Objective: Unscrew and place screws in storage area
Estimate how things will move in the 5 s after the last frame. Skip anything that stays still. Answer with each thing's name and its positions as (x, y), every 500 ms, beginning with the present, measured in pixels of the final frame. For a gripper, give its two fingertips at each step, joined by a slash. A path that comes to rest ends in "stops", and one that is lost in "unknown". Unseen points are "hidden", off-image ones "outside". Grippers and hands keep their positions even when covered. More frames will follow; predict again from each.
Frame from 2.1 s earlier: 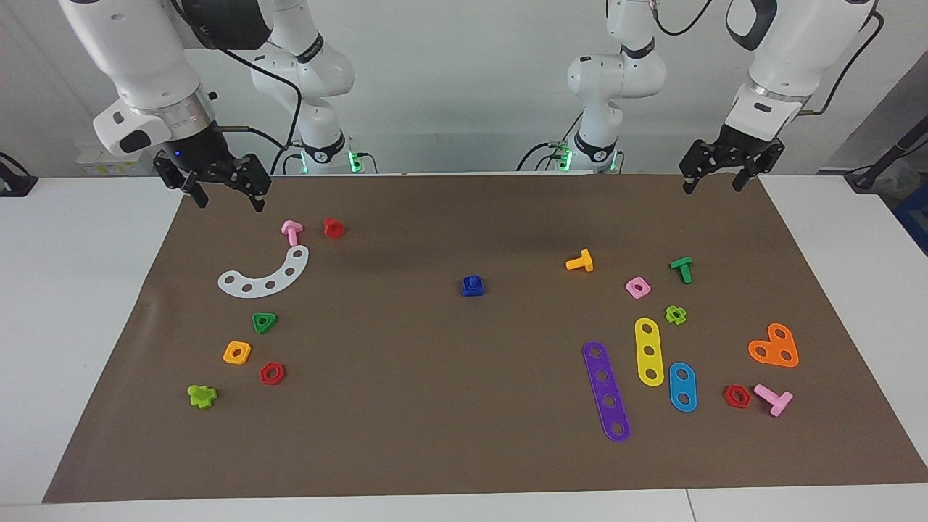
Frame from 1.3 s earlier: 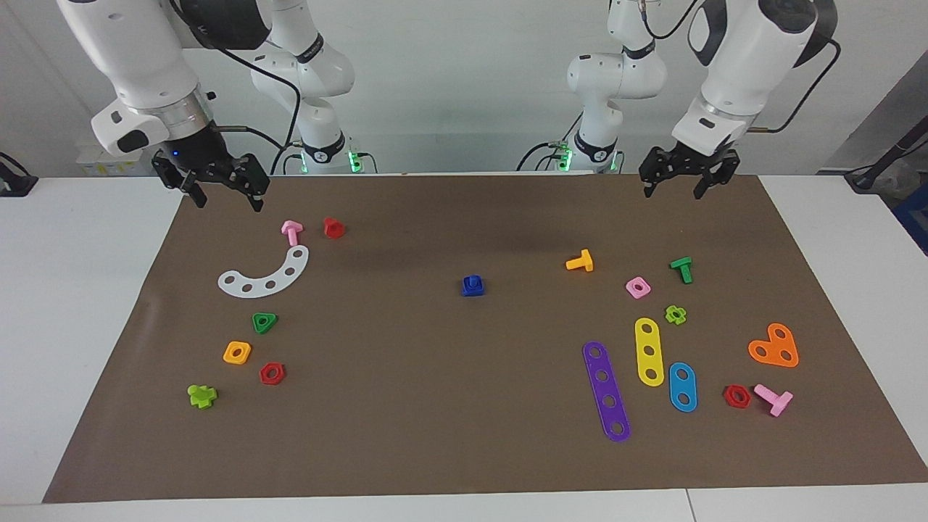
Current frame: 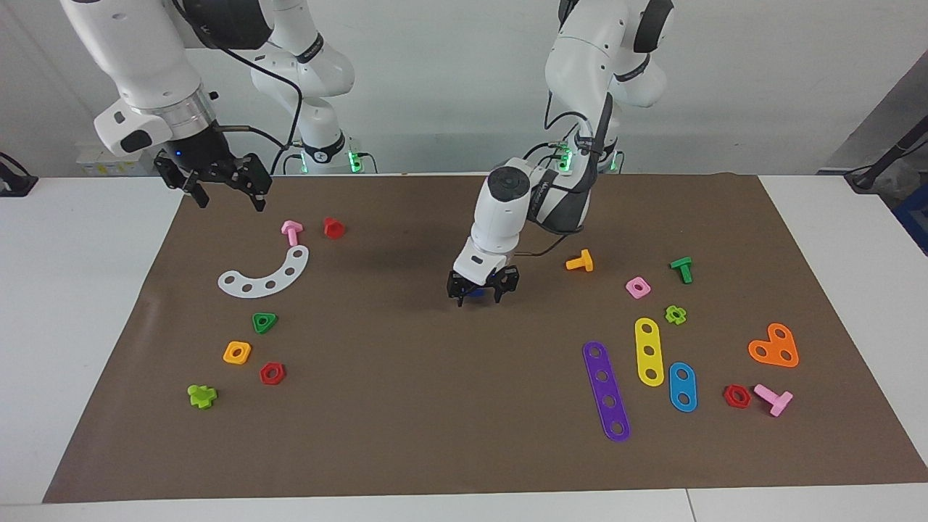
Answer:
blue square nut: (473, 284) (473, 284) (473, 284) (473, 284) (474, 283) (496, 288) (571, 313) hidden hidden (594, 296) (594, 296)
robot's left gripper: (460, 302)/(494, 299) (463, 300)/(494, 297) (461, 293)/(488, 291) (460, 288)/(484, 287) (464, 286)/(483, 285) (489, 288)/(509, 285) (582, 314)/(601, 312) (583, 299)/(601, 300) (588, 293)/(626, 295) (659, 262)/(700, 264) (686, 212)/(726, 212)
robot's right gripper: (206, 203)/(258, 207) (206, 203)/(258, 207) (206, 203)/(258, 207) (206, 203)/(259, 207) (206, 203)/(258, 207) (205, 203)/(258, 207) (206, 203)/(258, 207) (271, 213)/(323, 213) (382, 243)/(428, 240) (434, 279)/(474, 275) (449, 282)/(484, 277)

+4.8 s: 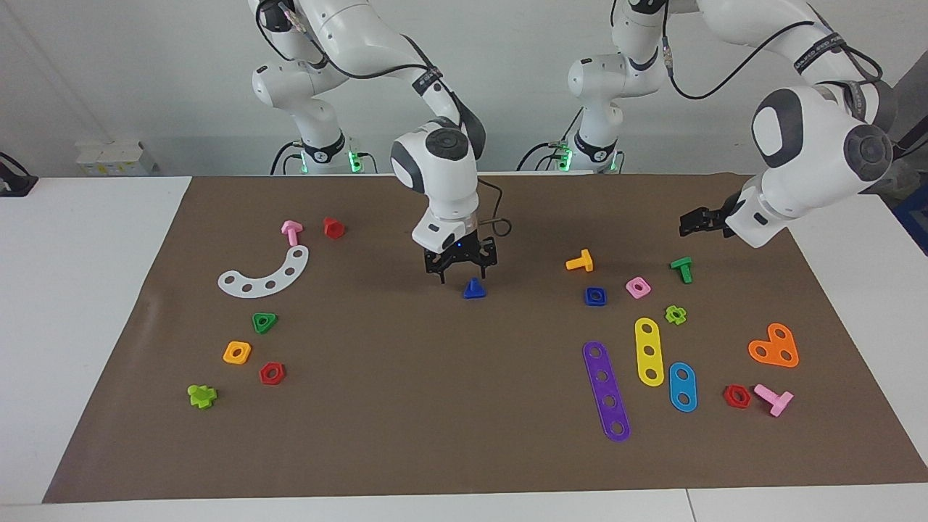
blue triangular-head screw: (474, 289) (474, 289) (474, 289) (474, 289) (470, 291) (433, 304) (341, 329) (304, 334) stops
robot's left gripper: (684, 231)/(724, 232) (692, 191)/(733, 189) (708, 192)/(753, 188) (715, 200)/(760, 196) (718, 203)/(764, 199) (722, 208)/(769, 205) (721, 208)/(768, 206) (722, 205)/(770, 203) stops
robot's right gripper: (443, 281)/(480, 277) (453, 282)/(485, 278) (461, 283)/(480, 281) (470, 284)/(483, 283) (470, 285)/(478, 284) (403, 304)/(412, 304) (317, 325)/(325, 326) (291, 328)/(299, 329) (277, 325)/(304, 330) (248, 273)/(294, 279) (223, 209)/(275, 215)

